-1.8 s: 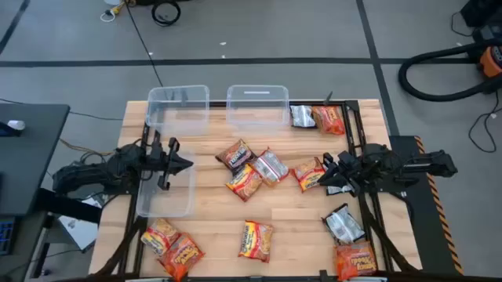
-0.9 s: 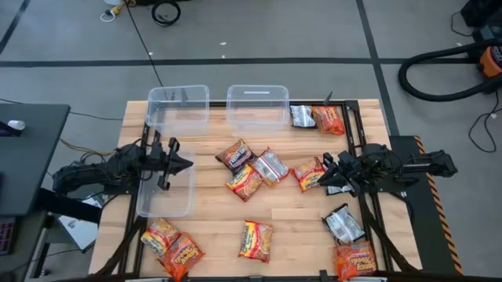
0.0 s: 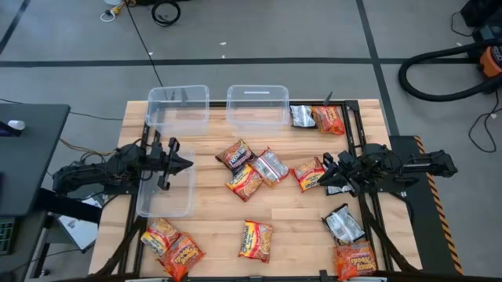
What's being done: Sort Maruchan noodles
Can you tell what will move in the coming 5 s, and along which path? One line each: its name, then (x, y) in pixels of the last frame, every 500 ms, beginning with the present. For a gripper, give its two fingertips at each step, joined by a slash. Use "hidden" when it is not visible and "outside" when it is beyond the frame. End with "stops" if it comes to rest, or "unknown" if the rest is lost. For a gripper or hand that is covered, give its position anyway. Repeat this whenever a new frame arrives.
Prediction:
dark brown noodle packet: (237, 157) (237, 157) (237, 157) (237, 157) (237, 157) (237, 157) (236, 158) (236, 159) (237, 161) (229, 167) (200, 178)
robot's left gripper: (194, 164)/(194, 164) (192, 153)/(192, 154) (192, 152)/(192, 152) (203, 147)/(204, 148) (237, 147)/(240, 155) (247, 154)/(253, 162) (242, 153)/(249, 159) (240, 157)/(245, 163) (240, 163)/(240, 163) (238, 171)/(238, 172) (197, 189)/(197, 189)
robot's right gripper: (319, 184)/(317, 181) (319, 184)/(317, 181) (319, 184)/(317, 181) (319, 184)/(317, 181) (314, 174)/(313, 171) (316, 169)/(314, 167) (316, 171)/(314, 168) (314, 169)/(313, 167) (314, 169)/(313, 166) (314, 169)/(313, 166) (311, 165)/(310, 162)

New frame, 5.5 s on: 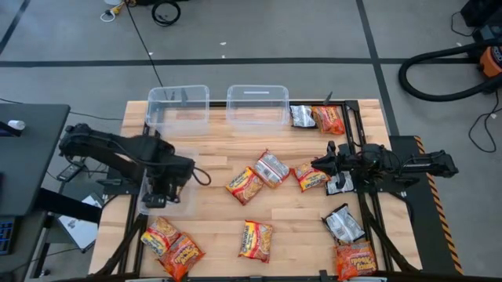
dark brown noodle packet: (171, 190) (169, 197) (167, 204) (165, 207) (162, 207) stops
dark brown noodle packet with silver back: (338, 181) (338, 181) (338, 181) (338, 181) (338, 181) (338, 181) (338, 181) (338, 181) (338, 181) (329, 191) (313, 206)
clear plastic bin: (169, 183) (167, 188) (166, 193) (165, 194) (164, 192) stops
yellow and red noodle packet: (310, 174) (310, 174) (310, 174) (310, 174) (310, 174) (310, 174) (310, 174) (310, 174) (310, 174) (304, 175) (298, 177)
robot's left gripper: (164, 194)/(164, 195) (167, 213)/(167, 213) (166, 213)/(165, 213) (165, 198)/(165, 199) (158, 202)/(158, 203) (156, 202)/(155, 206) (163, 196)/(163, 202) (209, 178)/(211, 184) (230, 170)/(233, 176) (223, 170)/(225, 178) (224, 164)/(225, 172)
robot's right gripper: (311, 165)/(310, 163) (311, 165)/(310, 163) (311, 165)/(310, 163) (309, 162)/(309, 159) (308, 162)/(308, 159) (308, 158)/(308, 155) (302, 157)/(302, 154) (312, 192)/(311, 188) (335, 188)/(337, 178) (324, 199)/(327, 191) (309, 216)/(304, 207)

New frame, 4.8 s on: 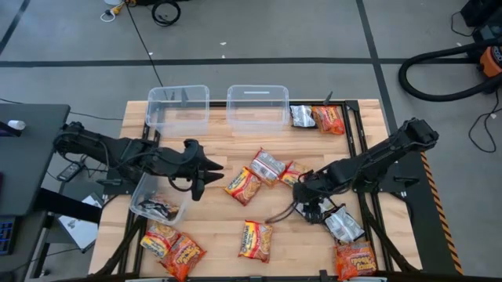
dark brown noodle packet with silver back: (315, 205) (311, 207) (307, 208) (288, 208) (285, 169) (278, 157) (271, 159) (271, 150) (271, 142) (266, 128) (210, 140)
robot's left gripper: (223, 167)/(225, 175) (225, 166)/(226, 174) (235, 164)/(236, 173) (235, 147)/(237, 157) (232, 135)/(237, 151) (242, 136)/(241, 157) (271, 148)/(266, 169) (270, 159)/(263, 180) (270, 141)/(265, 160) (261, 129)/(261, 133) (208, 137)/(210, 137)
robot's right gripper: (303, 213)/(303, 203) (322, 219)/(315, 210) (318, 217)/(314, 212) (295, 209)/(295, 208) (294, 175)/(294, 173) (296, 159)/(295, 158) (285, 156)/(284, 155) (284, 143)/(283, 142) (279, 133)/(278, 132) (289, 111)/(289, 101) (289, 114)/(294, 99)

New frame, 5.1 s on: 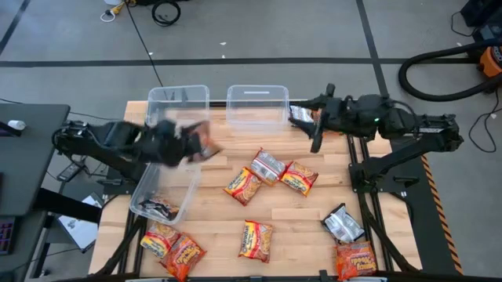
dark brown noodle packet: (159, 207) (159, 207) (159, 207) (159, 207) (159, 207) (164, 197) (170, 186) (173, 180) stops
dark brown noodle packet with silver back: (199, 142) (179, 170) (161, 185) (169, 182) (175, 176) (177, 165) (179, 153) stops
clear plastic bin: (166, 190) (166, 190) (166, 190) (166, 190) (166, 190) (168, 179) (172, 165) (173, 158) stops
robot's left gripper: (196, 149)/(198, 149) (173, 179)/(176, 178) (156, 184)/(159, 182) (169, 185)/(171, 184) (175, 174)/(178, 171) (175, 158)/(181, 150) (177, 144)/(185, 137) (178, 137)/(185, 130) (184, 130)/(193, 127) (186, 153)/(195, 157) (187, 152)/(194, 160)
robot's right gripper: (287, 120)/(291, 106) (293, 137)/(296, 123) (298, 145)/(299, 131) (300, 148)/(301, 135) (300, 152)/(302, 139) (297, 166)/(299, 153) (294, 167)/(296, 154) (291, 171)/(294, 158) (295, 156)/(302, 145) (307, 143)/(313, 133) (300, 136)/(302, 126)

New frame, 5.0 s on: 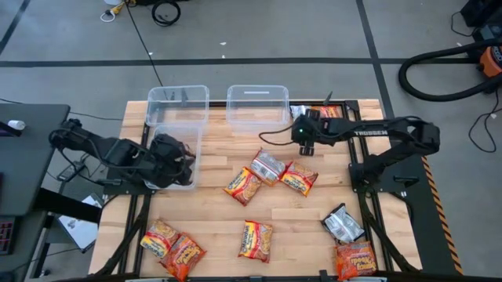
dark brown noodle packet with silver back: (303, 116) (304, 115) (297, 132) (287, 154) (283, 169) (289, 189) (282, 188) (257, 170) (224, 155) (183, 165) (171, 164)
robot's left gripper: (187, 152)/(194, 160) (184, 143)/(193, 150) (193, 149)/(200, 158) (218, 156)/(224, 168) (251, 149)/(255, 168) (280, 175)/(276, 193) (283, 184)/(278, 200) (276, 177)/(275, 181) (213, 156)/(216, 158) (175, 175)/(178, 173) (160, 166)/(164, 163)
robot's right gripper: (300, 136)/(302, 126) (304, 131)/(305, 125) (308, 139)/(308, 139) (294, 150)/(294, 150) (285, 168)/(285, 168) (286, 185)/(286, 185) (284, 181)/(284, 181) (280, 169)/(281, 166) (278, 117)/(284, 106) (268, 118)/(272, 107) (266, 124)/(267, 112)

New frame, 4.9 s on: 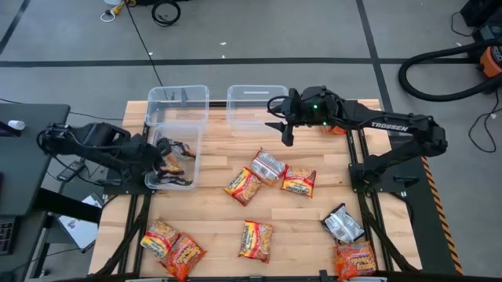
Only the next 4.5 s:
dark brown noodle packet with silver back: (170, 164) (172, 163) (174, 160) (177, 155) stops
robot's left gripper: (161, 168)/(165, 165) (163, 163)/(167, 159) (171, 170)/(175, 167) (178, 161)/(180, 157) (177, 151)/(181, 142) (175, 141)/(180, 130) (173, 144)/(180, 134) (193, 139)/(201, 136) (208, 163)/(211, 172) (205, 172)/(206, 183)
robot's right gripper: (265, 124)/(267, 112) (274, 117)/(276, 106) (283, 124)/(284, 113) (282, 126)/(283, 116) (281, 130)/(283, 120) (278, 134)/(279, 123) (277, 141)/(278, 129) (293, 177)/(292, 165) (335, 226)/(334, 214) (342, 240)/(336, 229)

